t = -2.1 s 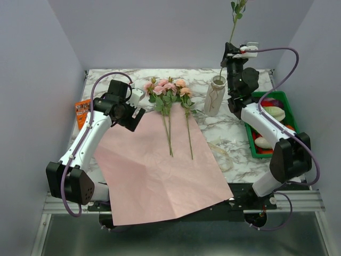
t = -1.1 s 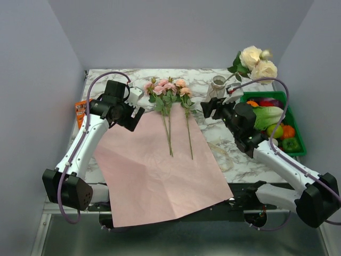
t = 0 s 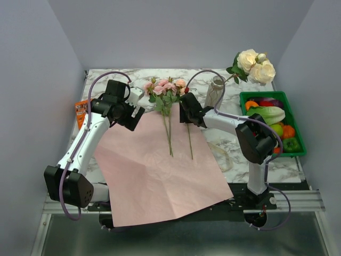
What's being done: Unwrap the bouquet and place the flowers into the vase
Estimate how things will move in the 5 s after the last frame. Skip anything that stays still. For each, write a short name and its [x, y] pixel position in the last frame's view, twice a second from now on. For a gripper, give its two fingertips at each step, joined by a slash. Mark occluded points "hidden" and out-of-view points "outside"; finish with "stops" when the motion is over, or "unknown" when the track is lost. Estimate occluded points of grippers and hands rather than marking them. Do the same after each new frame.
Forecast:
peach rose stem: [186, 111] [186, 111] [187, 112] [169, 74] [178, 38] [206, 24] [209, 28] [211, 33] [213, 47] [214, 68] [215, 72]
robot's left gripper: [119, 116]/[135, 126] [118, 117]/[134, 126] [118, 117]/[134, 126] [118, 116]/[134, 126] [119, 116]/[135, 126] [118, 116]/[134, 125] [116, 114]/[132, 124] [114, 114]/[130, 124] stops
robot's right gripper: [182, 118]/[191, 118] [185, 121]/[189, 121] [188, 121]/[188, 121] [175, 89]/[175, 89] [182, 53]/[182, 53] [204, 32]/[204, 32] [211, 30]/[211, 30] [210, 40]/[210, 40] [211, 53]/[216, 54] [208, 68]/[222, 69] [209, 100]/[223, 101]

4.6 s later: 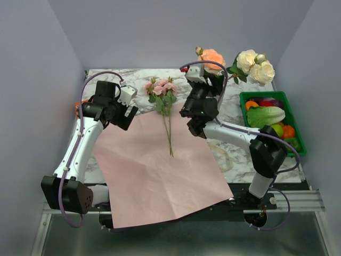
robot's left gripper: [113, 114]/[129, 124] [113, 114]/[129, 124] [112, 114]/[129, 123] [106, 109]/[124, 116] [98, 106]/[117, 109] [99, 107]/[118, 111] [100, 109]/[119, 113] stops
robot's right gripper: [208, 73]/[223, 74] [202, 107]/[216, 107] [172, 118]/[184, 114] [159, 104]/[179, 93] [160, 134]/[167, 130] [156, 126]/[162, 122] [157, 123]/[166, 119] [154, 117]/[162, 114] [161, 124]/[168, 121] [154, 116]/[161, 113] [158, 120]/[163, 118]

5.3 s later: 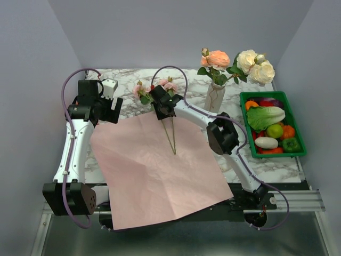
cream white rose stem: [246, 70] [246, 70] [246, 70] [248, 70] [252, 67] [256, 65] stops
pink rose stem: [155, 110] [152, 83] [178, 43] [220, 37] [239, 31] [234, 36] [217, 58] [220, 70] [223, 74] stops
robot's right gripper: [160, 118]/[160, 118] [158, 93]/[158, 93] [185, 67]/[185, 67] [224, 59]/[224, 59] [237, 46]/[237, 46] [231, 45]/[231, 45] [215, 62]/[225, 61] [209, 78]/[225, 77] [187, 123]/[203, 120] [165, 128]/[176, 124] [166, 118]/[174, 116]

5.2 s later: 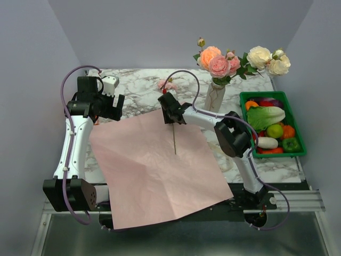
cream white rose stem: [257, 67] [257, 67] [257, 67] [257, 67] [257, 66] [258, 63] [258, 59] [258, 61] [259, 64] [259, 60] [260, 60]
pink rose stem: [170, 109] [167, 104] [159, 82] [209, 49] [256, 34] [253, 28] [240, 31] [239, 37] [248, 33] [247, 29] [247, 30]
robot's right gripper: [168, 119]/[174, 118] [171, 121]/[171, 121] [169, 105]/[169, 105] [222, 79]/[222, 79] [241, 57]/[241, 57] [240, 42]/[240, 42] [229, 50]/[229, 50] [235, 59]/[235, 59] [238, 50]/[238, 50] [235, 46]/[235, 46] [235, 48]/[235, 48]

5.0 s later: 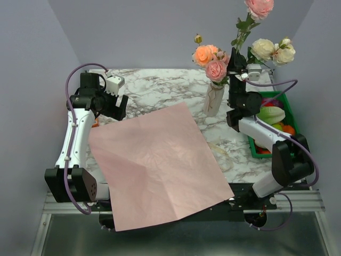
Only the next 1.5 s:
cream white rose stem: [260, 60] [259, 61] [258, 64] [255, 67]
pink rose stem: [247, 30] [240, 36] [240, 48] [247, 55]
robot's right gripper: [235, 48]/[235, 48] [230, 59]/[230, 59] [220, 75]/[231, 74] [217, 79]/[235, 75]

